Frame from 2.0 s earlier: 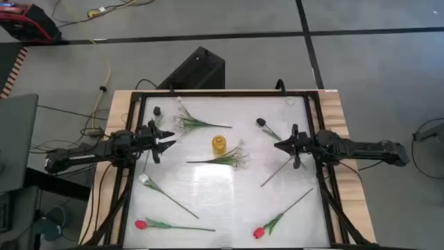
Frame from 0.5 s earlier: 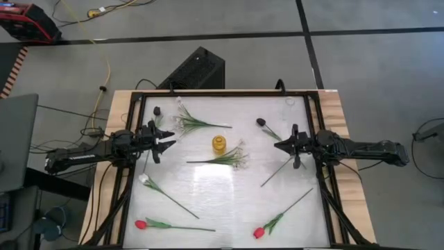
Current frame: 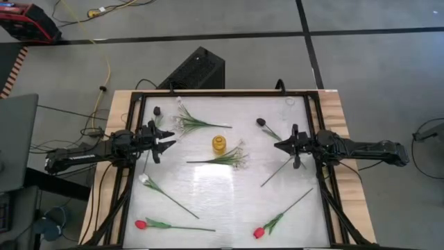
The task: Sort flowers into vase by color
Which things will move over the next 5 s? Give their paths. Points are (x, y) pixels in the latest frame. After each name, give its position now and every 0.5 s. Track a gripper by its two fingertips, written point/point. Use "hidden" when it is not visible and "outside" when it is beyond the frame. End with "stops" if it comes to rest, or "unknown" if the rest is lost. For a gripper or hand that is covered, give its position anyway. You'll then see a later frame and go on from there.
black tulip: (280, 142) (280, 142) (280, 142) (280, 142) (280, 142) (280, 142) (280, 142) (277, 141) (259, 129) (241, 118) (228, 112)
robot's left gripper: (175, 135)/(176, 141) (174, 131)/(175, 138) (170, 124)/(173, 130) (172, 131)/(173, 139) (175, 139)/(174, 146) stops
robot's right gripper: (274, 146)/(274, 145) (274, 146)/(274, 145) (276, 138)/(276, 137) (266, 139)/(266, 138) (264, 145)/(265, 144) (276, 146)/(278, 145) (279, 144)/(283, 139) (280, 148)/(281, 146) (251, 132)/(251, 132) (228, 119)/(228, 119) (222, 116)/(222, 116)

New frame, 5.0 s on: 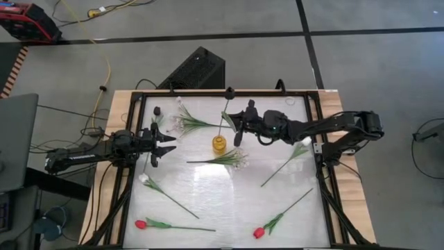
black tulip: (228, 112) (227, 117) (227, 126) (228, 124) (229, 120) stops
black tulip: (153, 138) (153, 138) (153, 138) (153, 138) (153, 138) (153, 138) (153, 138) (153, 138) (157, 136) (168, 123) (173, 110)
bunch of small white flowers: (196, 122) (196, 122) (196, 122) (196, 122) (196, 122) (196, 122) (196, 122) (196, 122) (196, 122) (205, 125) (207, 126)
robot's left gripper: (176, 140)/(176, 147) (176, 140)/(176, 147) (176, 140)/(176, 147) (176, 140)/(176, 147) (176, 140)/(177, 146) (162, 131)/(167, 135) (156, 137)/(162, 140) (149, 139)/(156, 142) (154, 142)/(155, 142) (169, 125)/(169, 125) (170, 110)/(170, 110)
robot's right gripper: (222, 116)/(222, 116) (222, 122)/(222, 122) (223, 128)/(224, 125) (232, 139)/(235, 133) (248, 162)/(251, 156) (246, 181)/(247, 175) (244, 178)/(244, 172) (242, 174)/(243, 168) (241, 176)/(241, 170) (238, 179)/(238, 173) (222, 173)/(220, 166)

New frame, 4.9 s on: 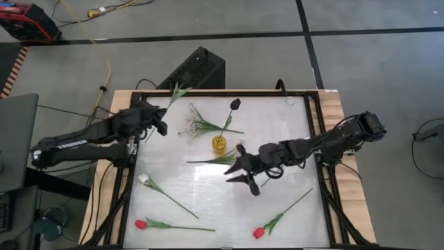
black tulip: (171, 106) (182, 125) (192, 141) (195, 144) (196, 147) (199, 150) (218, 142) (218, 133) (217, 125) (224, 125) (229, 126)
robot's left gripper: (167, 109)/(167, 109) (175, 128)/(175, 128) (184, 145)/(184, 145) (184, 149)/(184, 149) (185, 148)/(185, 148) (184, 136)/(184, 142) (169, 118)/(173, 125) stops
robot's right gripper: (225, 180)/(223, 173) (217, 154)/(216, 146) (195, 157)/(195, 146) (189, 156)/(188, 144) (189, 152)/(189, 147) (193, 155)/(193, 155) (219, 141)/(219, 140) (218, 127)/(219, 127) (216, 127)/(217, 127) (220, 129)/(223, 125) (230, 140)/(234, 131)

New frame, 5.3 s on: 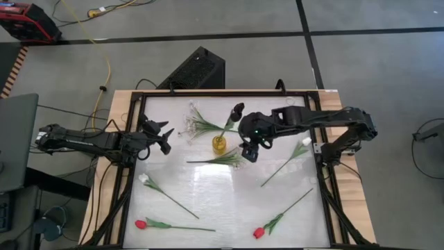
red tulip: (282, 215) (282, 215) (282, 215) (282, 215) (282, 215) (274, 215) (246, 204) (220, 167) (211, 137) (210, 129) (211, 128)
robot's left gripper: (169, 122)/(174, 128) (173, 129)/(177, 135) stops
robot's right gripper: (240, 147)/(243, 138) (251, 177)/(252, 166) (276, 203)/(273, 192) (282, 215)/(278, 204) (287, 220)/(283, 211) (282, 216)/(282, 216) (245, 207)/(245, 207) (206, 159)/(206, 159) (208, 130)/(208, 130) (209, 130)/(209, 130) (211, 129)/(212, 127)

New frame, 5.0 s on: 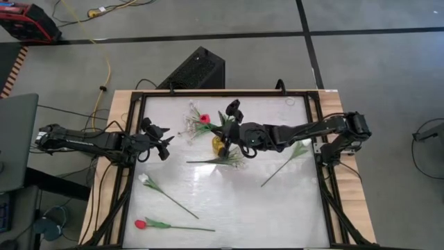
red tulip: (210, 128) (216, 132) (218, 144) stops
red tulip: (173, 226) (173, 226) (173, 226) (173, 226) (173, 226) (173, 226) (173, 226) (173, 226) (178, 220) (190, 202) (196, 202)
robot's left gripper: (170, 129)/(174, 136) (170, 130)/(174, 136) (170, 130)/(174, 136) (173, 135)/(176, 142) (176, 166)/(175, 173) (177, 203)/(175, 211) (178, 220)/(177, 229) (174, 224)/(173, 231) (174, 220)/(174, 220) (193, 203)/(193, 203) (202, 200)/(202, 200)
robot's right gripper: (211, 130)/(212, 128) (213, 136)/(216, 130) (223, 148)/(227, 138) (238, 173)/(241, 163) (237, 201)/(236, 189) (238, 213)/(236, 199) (235, 206)/(233, 193) (240, 214)/(237, 201) (240, 214)/(237, 201) (231, 204)/(228, 190) (226, 198)/(224, 186)

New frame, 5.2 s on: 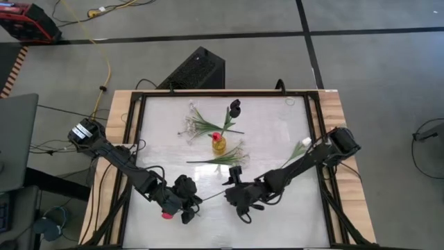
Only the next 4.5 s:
red tulip: (198, 202) (198, 202) (196, 213) (191, 243) (176, 218) (171, 202) (171, 194) (174, 174) (183, 136) (190, 116)
robot's left gripper: (202, 202)/(202, 202) (202, 202)/(202, 202) (203, 199)/(203, 205) (203, 182)/(204, 190) (192, 197)/(190, 206) (188, 194)/(186, 204) (189, 196)/(189, 196) (191, 173)/(191, 173) (194, 136)/(194, 136) (200, 122)/(200, 122)
robot's right gripper: (225, 196)/(223, 185) (224, 192)/(224, 192) (226, 203)/(226, 203) (214, 231)/(214, 230) (203, 207)/(203, 207) (199, 196)/(199, 195) (199, 198)/(199, 195) (207, 196)/(206, 182) (232, 205)/(232, 191) (242, 210)/(243, 196)

